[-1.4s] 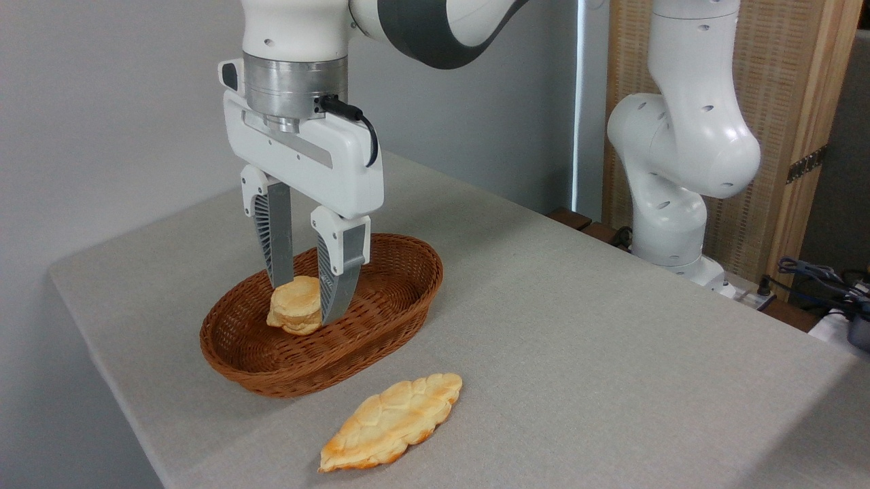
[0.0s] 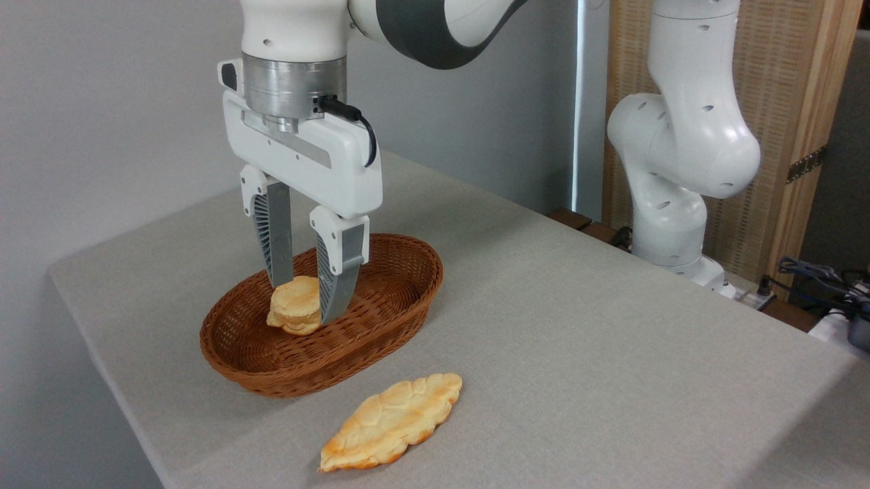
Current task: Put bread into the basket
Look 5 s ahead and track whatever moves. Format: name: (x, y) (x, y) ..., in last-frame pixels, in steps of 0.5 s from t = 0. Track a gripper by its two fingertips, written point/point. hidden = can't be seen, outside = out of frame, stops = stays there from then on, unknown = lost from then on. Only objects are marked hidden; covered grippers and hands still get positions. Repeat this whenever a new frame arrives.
robot gripper: (283, 289)/(328, 325) (283, 289)/(326, 325) (283, 289)/(326, 325) (283, 289)/(326, 325) (283, 289)/(326, 325) (282, 289)/(326, 325) (281, 289)/(326, 325) (280, 285)/(324, 322) (280, 284)/(324, 322) (292, 297)/(339, 334) (348, 378)/(396, 418)

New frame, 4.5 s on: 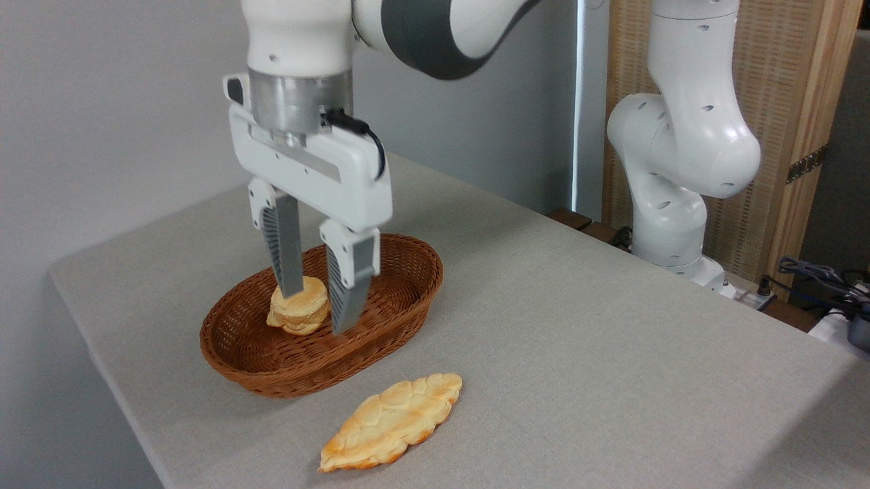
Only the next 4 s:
leaf-shaped flat bread: (391, 422) (391, 422) (391, 422) (386, 421) (381, 419) (375, 417) (349, 374) (322, 330) (306, 304)
robot gripper: (292, 297)/(339, 334) (348, 378)/(396, 418) (363, 406)/(406, 447) (361, 406)/(399, 441) (359, 406)/(391, 436) (357, 406)/(383, 431) (335, 364)/(357, 390) (313, 322)/(330, 349) (299, 296)/(314, 325)

